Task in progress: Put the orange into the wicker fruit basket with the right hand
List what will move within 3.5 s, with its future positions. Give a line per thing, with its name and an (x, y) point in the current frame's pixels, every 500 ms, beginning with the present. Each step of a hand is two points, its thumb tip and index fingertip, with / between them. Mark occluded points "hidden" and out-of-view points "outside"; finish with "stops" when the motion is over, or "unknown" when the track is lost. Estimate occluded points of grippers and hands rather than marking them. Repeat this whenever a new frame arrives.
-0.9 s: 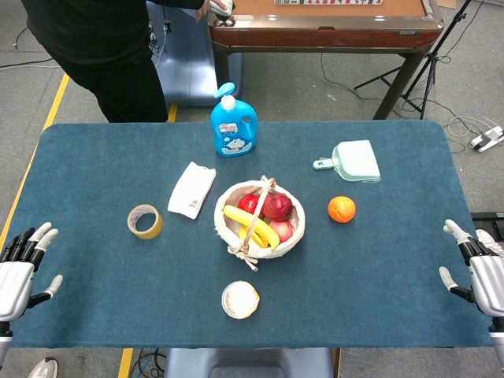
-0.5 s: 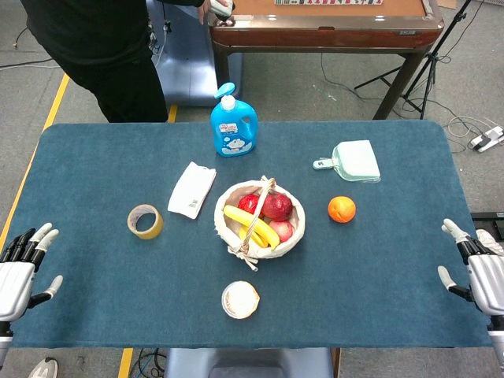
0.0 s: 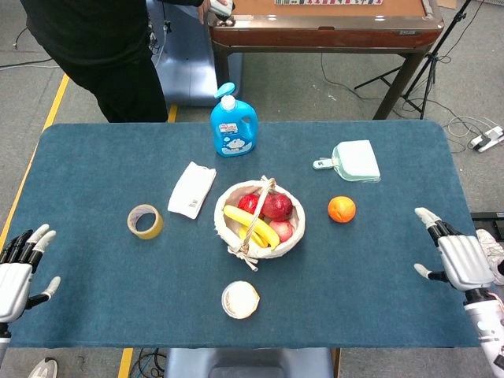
orange: (342, 209) (342, 209) (342, 209) (342, 209) (340, 209) (321, 210) (297, 216) (280, 224)
left robot hand: (58, 279)/(54, 233) (56, 281)/(52, 235) (56, 280)/(52, 235) (54, 280)/(50, 235) (54, 280)/(49, 235) (52, 281)/(46, 235) (49, 282)/(43, 236) (47, 283)/(40, 236)
right robot hand: (416, 266)/(417, 210) (378, 232)/(371, 183) (361, 227)/(350, 182) (353, 228)/(342, 190) (348, 222)/(340, 193) (330, 224)/(319, 192) (309, 229)/(293, 192) (295, 235)/(275, 194)
person's hand: (208, 9)/(201, 23) (209, 11)/(202, 25) (235, 7)/(233, 19) outside outside outside (116, 84)/(115, 93) (144, 76)/(143, 87)

